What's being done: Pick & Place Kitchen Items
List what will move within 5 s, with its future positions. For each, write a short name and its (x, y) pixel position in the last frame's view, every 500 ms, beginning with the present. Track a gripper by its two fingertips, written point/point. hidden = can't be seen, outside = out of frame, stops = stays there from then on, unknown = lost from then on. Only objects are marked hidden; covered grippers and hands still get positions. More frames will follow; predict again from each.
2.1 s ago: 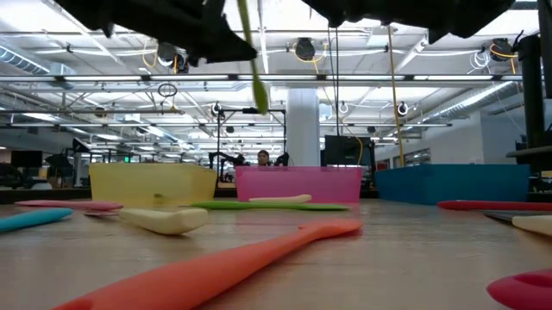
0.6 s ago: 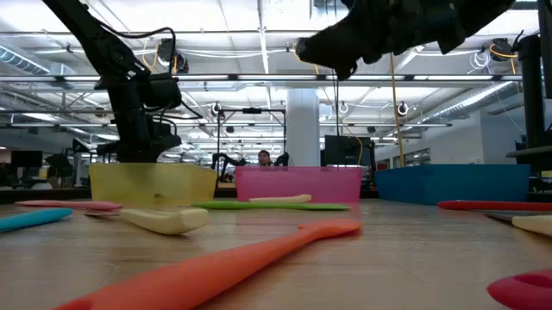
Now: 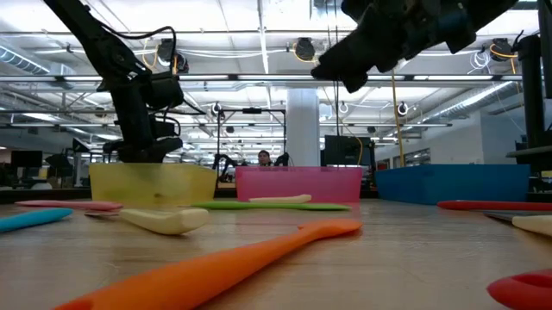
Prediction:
red silicone spoon: (500, 206) (500, 206) (500, 206) (500, 206) (489, 196) (443, 151) (370, 75) (336, 57) (322, 72) (310, 75) (304, 75)
robot's left gripper: (148, 182)/(158, 183) (185, 140)/(192, 138) (221, 92)/(224, 88) (222, 92)/(225, 88) (221, 95)/(224, 90) (227, 91)/(228, 87) (247, 94)/(247, 88) (286, 73)/(286, 67) (293, 39)/(293, 33) (293, 36)/(293, 28) (293, 29)/(293, 21)
robot's right gripper: (322, 61)/(316, 72) (391, 135)/(390, 142) (500, 162)/(501, 162) (518, 196)/(518, 196) (513, 203)/(512, 203) (393, 119)/(392, 121) (347, 47)/(346, 50) (326, 40)/(326, 43) (314, 63)/(314, 64) (298, 68)/(299, 70) (298, 68)/(298, 69)

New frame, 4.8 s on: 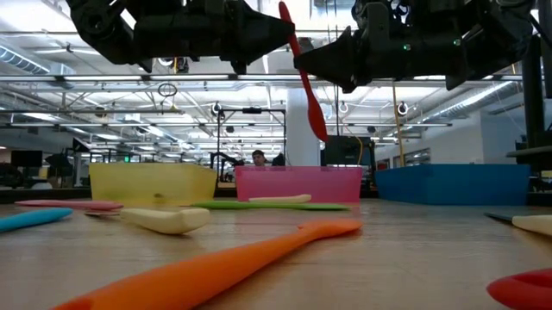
red silicone spoon: (304, 73) (304, 77) (304, 77) (293, 90) (238, 96) (207, 114) (185, 137) (167, 157) (168, 166) (169, 163) (170, 160)
robot's left gripper: (293, 33)/(293, 26) (300, 30)/(301, 22) (301, 39)/(302, 34) (296, 56)/(298, 52) (248, 65)/(251, 64) (211, 90)/(214, 91) (191, 116)/(195, 117) (173, 133)/(178, 134) (172, 146)/(181, 148) (182, 142)/(195, 142) (190, 139)/(200, 139)
robot's right gripper: (298, 64)/(298, 66) (298, 69)/(298, 70) (298, 67)/(298, 69) (298, 61)/(299, 67) (306, 77)/(309, 83) (306, 80)/(309, 85) stops

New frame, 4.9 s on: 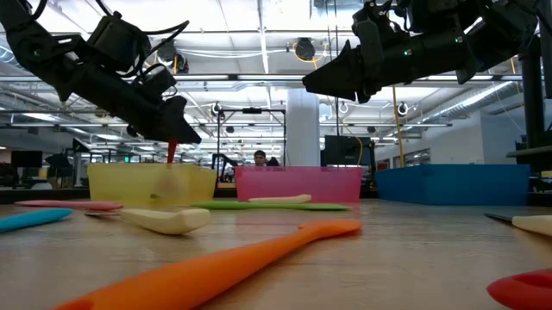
red silicone spoon: (170, 161) (168, 158) (161, 151) (161, 170) (158, 178) hidden hidden hidden hidden hidden hidden
robot's left gripper: (190, 140)/(201, 139) (189, 130)/(190, 130) (191, 121)/(191, 121) (183, 150)/(184, 152) (184, 152)/(187, 160) (214, 131)/(218, 140) (231, 114)/(232, 114) (226, 135)/(225, 132) (224, 197)/(223, 198) (218, 218)/(218, 219) (218, 219)/(217, 220)
robot's right gripper: (307, 81)/(310, 87) (307, 82)/(310, 87) (307, 83)/(310, 88) (307, 80)/(309, 87) (307, 78)/(308, 85) (307, 77)/(308, 84) (307, 80)/(308, 87) (307, 81)/(309, 88) (307, 80)/(309, 89) (319, 114)/(320, 119) (348, 167)/(348, 167)

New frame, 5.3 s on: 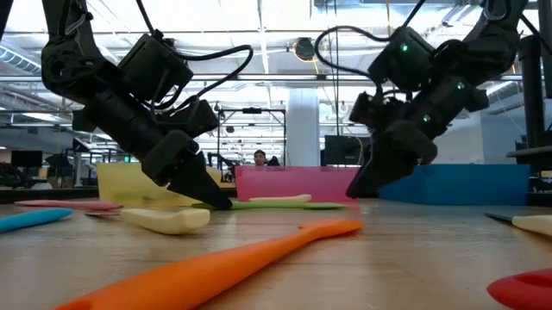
green silicone spoon: (267, 205) (265, 205) (264, 204) (261, 203) (265, 184) (279, 139) (297, 156) hidden hidden hidden hidden
robot's left gripper: (218, 219)/(218, 219) (219, 219)/(218, 218) (221, 212)/(220, 209) (223, 208)/(222, 205) (241, 183)/(240, 179) (252, 104)/(252, 100) (247, 85)/(247, 81) (246, 87)/(246, 83) (244, 92)/(245, 88) (241, 93)/(242, 89) (232, 83)/(230, 78)
robot's right gripper: (355, 189)/(353, 189) (346, 208)/(336, 198) (342, 206)/(336, 197) (334, 196)/(334, 195) (335, 187)/(335, 186) (344, 133)/(344, 133) (344, 120)/(344, 119) (335, 157)/(335, 156) (328, 162)/(327, 156) (317, 131)/(318, 123) (324, 136)/(321, 130)

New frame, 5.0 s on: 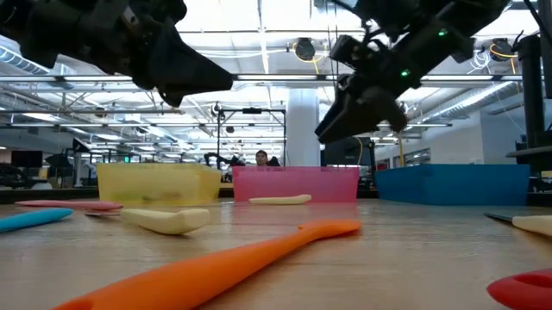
pink silicone spatula: (70, 205) (70, 205) (70, 205) (70, 205) (68, 205) (64, 205) (75, 201) (93, 195) (96, 198) (95, 203) (96, 207)
robot's left gripper: (232, 83)/(230, 78) (193, 95)/(190, 92) (134, 172)/(115, 178) (111, 192)/(92, 197) (105, 210)/(88, 216) (106, 211)/(102, 212) (127, 203)/(121, 205) (158, 186)/(153, 187) (159, 186)/(155, 187) (160, 185)/(156, 185) (123, 206)/(114, 208)
robot's right gripper: (324, 136)/(321, 130) (329, 130)/(324, 126) (328, 128)/(325, 127) (327, 127)/(324, 126) (325, 126)/(323, 125) (320, 120)/(319, 120) (300, 91)/(301, 94) (288, 111)/(289, 110) (241, 172)/(243, 165) (199, 201)/(202, 191) (202, 207)/(205, 200)

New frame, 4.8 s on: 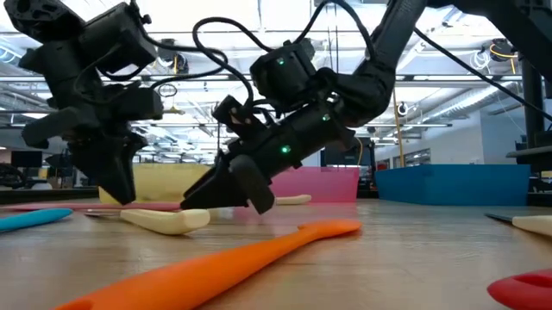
pink silicone spatula: (95, 207) (99, 207) (102, 207) (106, 207) (112, 201) (117, 196) (122, 192) (125, 191) (128, 191) (142, 193) (216, 163)
robot's left gripper: (134, 201)/(129, 202) (122, 215)/(108, 218) (137, 216)/(134, 217) (150, 210)/(148, 210) (154, 207)/(148, 209) (149, 208)/(147, 208) (173, 191)/(172, 192) (170, 194)/(169, 195) (175, 190)/(174, 191) (181, 187)/(177, 188) (196, 167)/(196, 168)
robot's right gripper: (202, 206)/(204, 198) (202, 207)/(206, 201) (203, 208)/(207, 203) (209, 211)/(210, 210) (207, 209)/(207, 209) (203, 208)/(204, 207) (200, 206)/(204, 201) (194, 197)/(198, 193) (193, 189)/(194, 188) (200, 203)/(201, 202) (267, 170)/(267, 168)

